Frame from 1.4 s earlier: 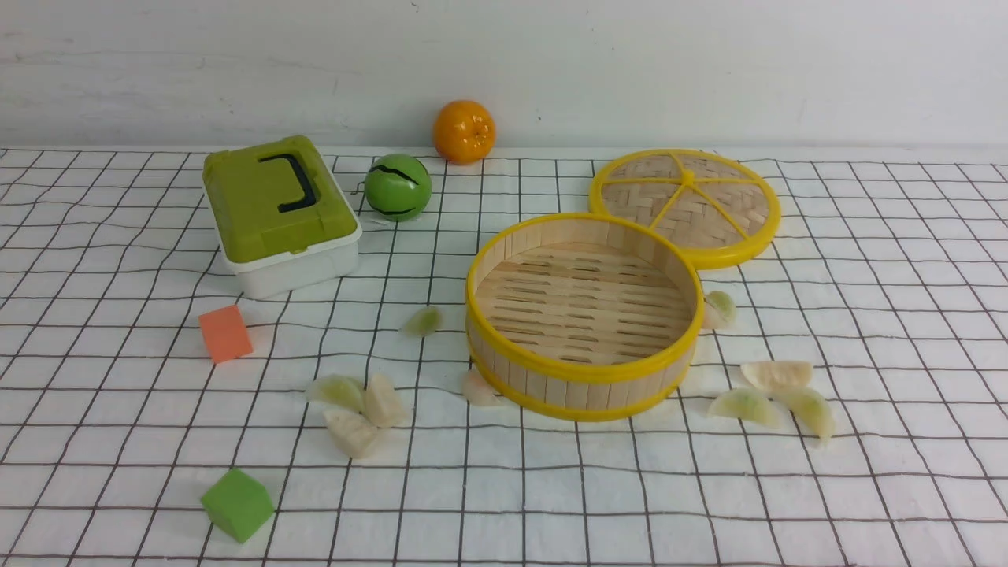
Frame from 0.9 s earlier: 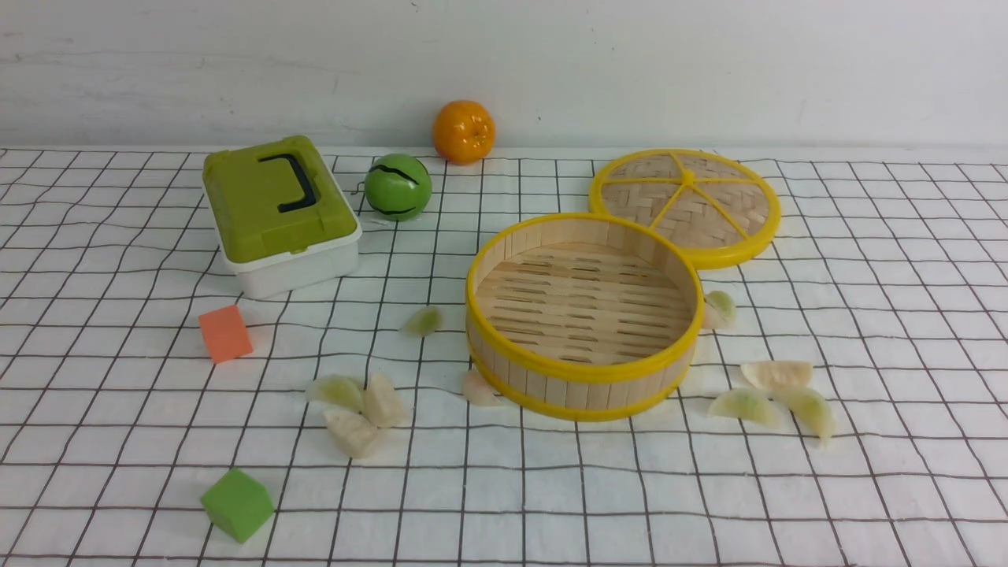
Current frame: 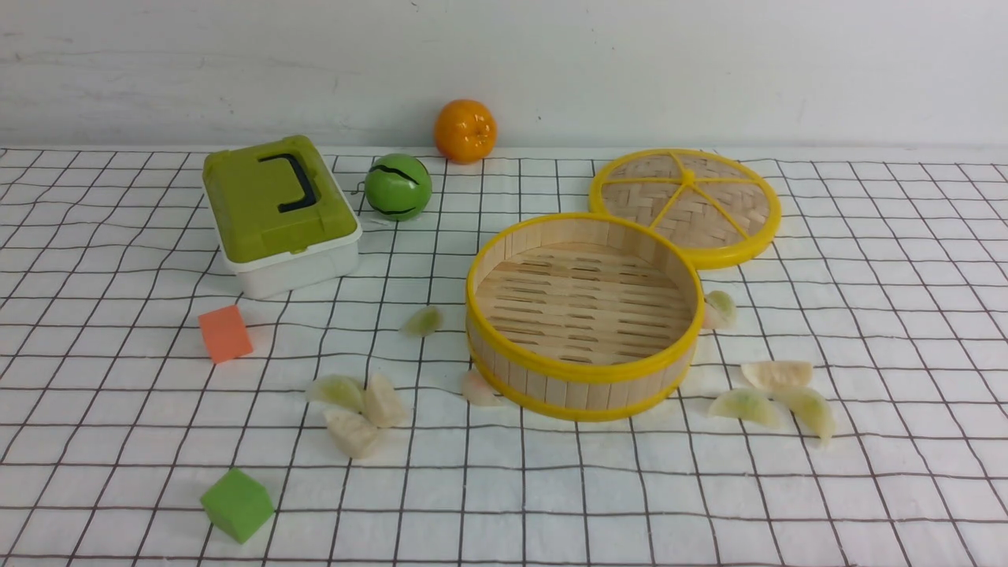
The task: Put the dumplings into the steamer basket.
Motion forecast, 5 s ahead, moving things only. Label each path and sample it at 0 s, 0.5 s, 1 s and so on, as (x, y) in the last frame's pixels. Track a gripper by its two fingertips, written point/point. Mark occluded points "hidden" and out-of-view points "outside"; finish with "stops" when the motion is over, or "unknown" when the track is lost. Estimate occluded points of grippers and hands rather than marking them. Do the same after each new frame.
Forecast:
white dumpling: (351, 432) (351, 432) (351, 432) (351, 432) (347, 434) (342, 436) (370, 381) (489, 270) (527, 274) stops
robot's left gripper: outside outside outside (224, 333)/(224, 333) (322, 422)/(356, 414) (340, 439)/(373, 435) (336, 409)/(366, 408) (512, 240)/(540, 243) (519, 260)/(545, 265) (511, 221)/(558, 227) (430, 48)/(480, 52)
robot's right gripper: outside outside outside outside (1006, 525)/outside (999, 518)/(1002, 517) (996, 517)/(1000, 517) (996, 515)/(1000, 514) (990, 526)/(994, 525) (990, 546)/(1005, 542) (844, 387)/(898, 367)

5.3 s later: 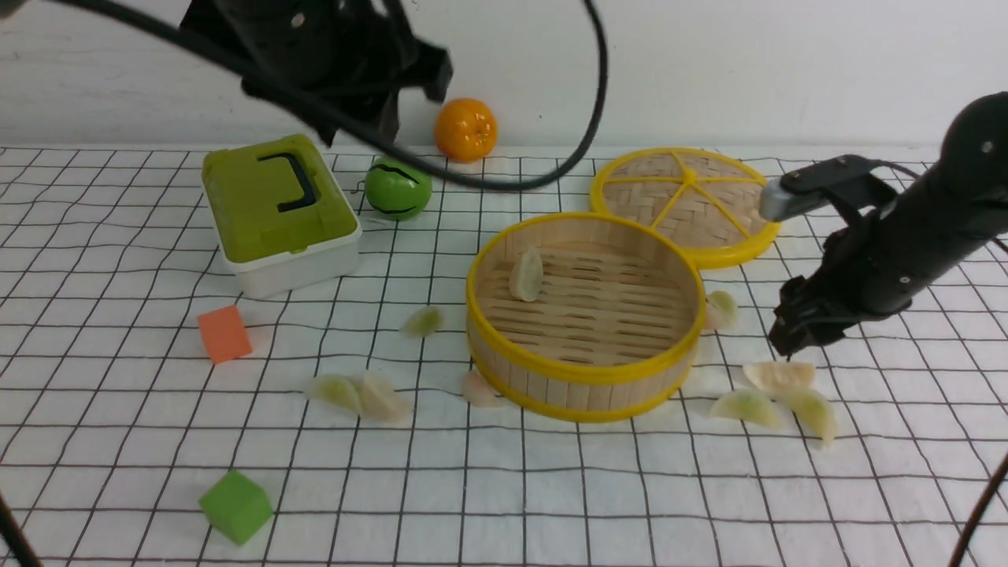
white dumpling: (778, 376) (781, 374) (705, 320) (565, 243) (561, 273) (576, 276) stops
green dumpling: (335, 392) (335, 392) (335, 392) (335, 392) (335, 392) (335, 392) (335, 392) (335, 392) (335, 392) (338, 393) (400, 359)
robot's left gripper: (332, 127)/(383, 140) (273, 300)/(321, 319) (257, 237)/(292, 248) (281, 185)/(317, 189) (296, 207)/(332, 212) (310, 233)/(346, 238) (303, 296)/(340, 292) (305, 383)/(357, 369) (333, 371)/(352, 369) (317, 367)/(370, 358) (327, 401)/(357, 396)
robot's right gripper: (777, 341)/(820, 323) (766, 385)/(788, 369) (768, 297)/(788, 287) (554, 234)/(575, 224) (546, 285)/(572, 271) (560, 217)/(594, 194) (619, 273)/(620, 273) (709, 232)/(721, 227) (729, 239)/(744, 232) (739, 244)/(755, 236) (739, 244)/(757, 235)

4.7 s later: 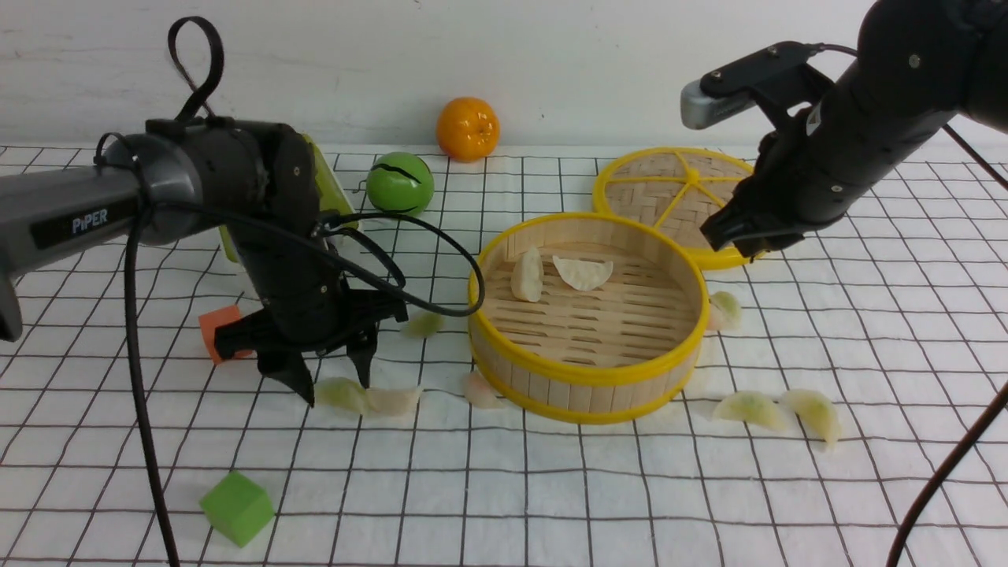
green dumpling: (340, 394) (439, 336) (538, 278) (591, 261) (612, 270) (633, 280) (641, 283) stops
green dumpling: (811, 413) (811, 413) (811, 413) (811, 413) (811, 413) (811, 413) (811, 413) (818, 415) (822, 381) (658, 309) (549, 304)
robot's left gripper: (318, 393)/(367, 383) (329, 399)/(354, 397) (489, 221)/(515, 222) (621, 279)/(644, 280) (647, 278)/(672, 277) (641, 253)/(692, 255) (572, 49)/(632, 59) (287, 128)/(333, 143) (83, 260)/(131, 269) (156, 358)/(197, 358) (245, 412)/(284, 410)
robot's right gripper: (738, 244)/(755, 236) (740, 247)/(758, 238) (783, 237)/(803, 227) (792, 238)/(812, 229) (806, 231)/(826, 222) (822, 229)/(847, 219) (888, 258)/(928, 249) (796, 405)/(837, 396) (802, 410)/(823, 405) (644, 216)/(664, 213) (531, 318)/(549, 311)

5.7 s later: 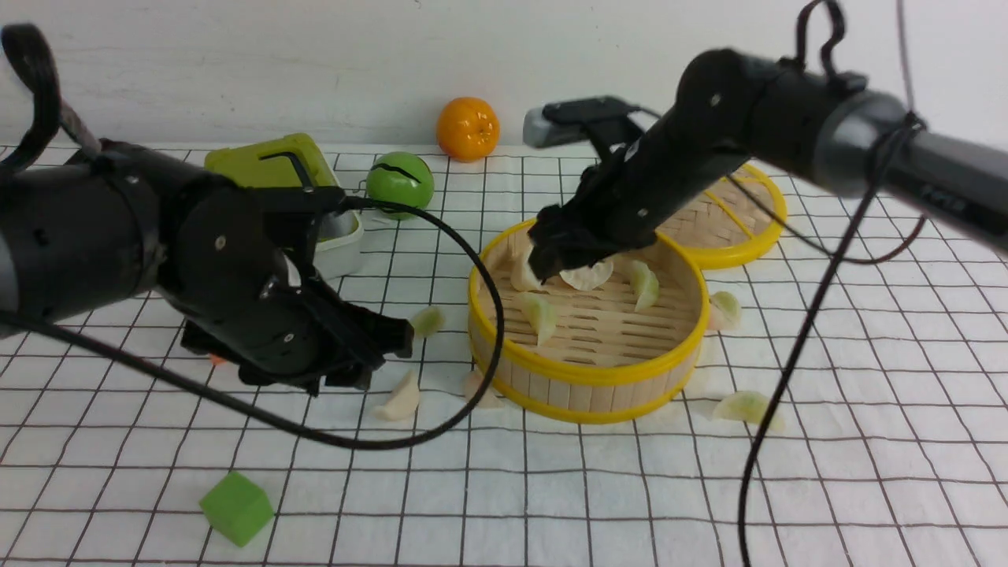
white dumpling: (397, 400) (393, 403) (435, 353) (544, 260) (569, 301) (576, 308) (585, 311) stops
green dumpling: (747, 408) (747, 408) (747, 408) (747, 408) (747, 408) (747, 408) (747, 408) (749, 414) (753, 424) (719, 378) (634, 307)
robot's left gripper: (318, 380)/(365, 381) (384, 381)/(422, 398) (392, 355)/(422, 363) (560, 254)/(592, 256) (564, 290)/(594, 289) (563, 289)/(601, 287) (522, 224)/(563, 231) (410, 228)/(437, 238) (335, 255)/(366, 266) (176, 259)/(217, 271) (207, 411)/(245, 419)
robot's right gripper: (534, 271)/(578, 258) (698, 177)/(741, 165) (730, 188)/(773, 172) (743, 189)/(786, 171) (744, 190)/(786, 171) (744, 190)/(786, 171) (774, 219)/(814, 199) (754, 393)/(776, 362) (724, 434)/(740, 406) (726, 323)/(744, 314) (611, 298)/(626, 287)

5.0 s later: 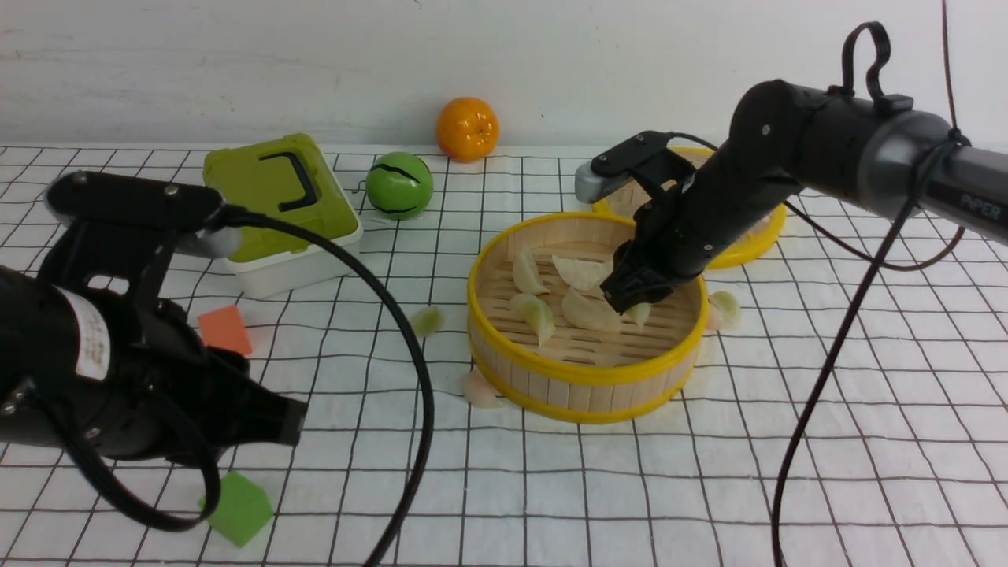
green dumpling: (424, 321) (424, 321) (424, 321) (424, 321) (420, 324) (479, 322) (564, 325) (564, 346) stops
robot's left gripper: (212, 410)/(249, 418) (269, 398)/(306, 404) (277, 314)/(315, 314) (382, 286)/(427, 300) (411, 323)/(446, 335) (434, 283)/(451, 286) (574, 316)/(593, 316) (557, 344)/(579, 344) (537, 311)/(592, 312) (434, 314)/(485, 324) (462, 395)/(509, 395)
robot's right gripper: (612, 301)/(628, 290) (618, 316)/(636, 305) (635, 240)/(670, 221) (728, 223)/(766, 209) (730, 220)/(761, 210) (734, 224)/(758, 216) (735, 225)/(758, 217) (734, 225)/(758, 217) (733, 222)/(757, 215) (759, 176)/(785, 168) (759, 176)/(785, 168)

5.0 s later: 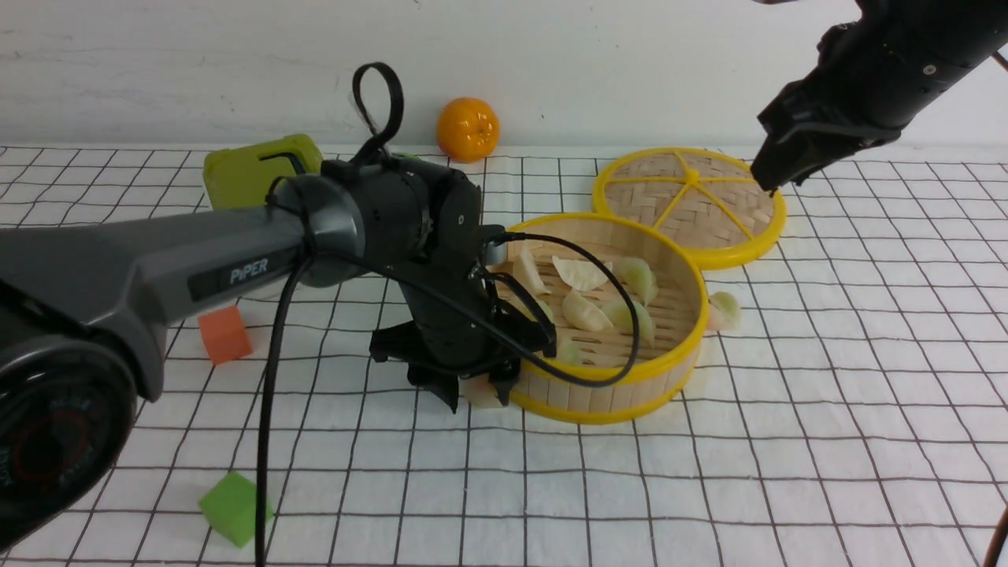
pink dumpling: (482, 387) (476, 394) (476, 390) (473, 393) (477, 351) (570, 302) (611, 340) (612, 346) stops
robot's left gripper: (462, 395)/(509, 395) (470, 389)/(488, 390) (469, 359)/(469, 359) (454, 389)/(496, 393) (454, 372)/(472, 375) (598, 285)/(617, 284) (598, 334)/(619, 335) (574, 314)/(622, 318) outside (175, 81)/(198, 86) (98, 81)/(125, 87)
robot's right gripper: (759, 176)/(785, 168) (759, 176)/(785, 168) (759, 176)/(784, 168) (759, 176)/(784, 168) (800, 160)/(828, 149) (841, 137)/(870, 129) (823, 152)/(851, 145) (810, 170)/(837, 162) (732, 281)/(765, 273) (708, 309)/(740, 302) (731, 300)/(735, 299)

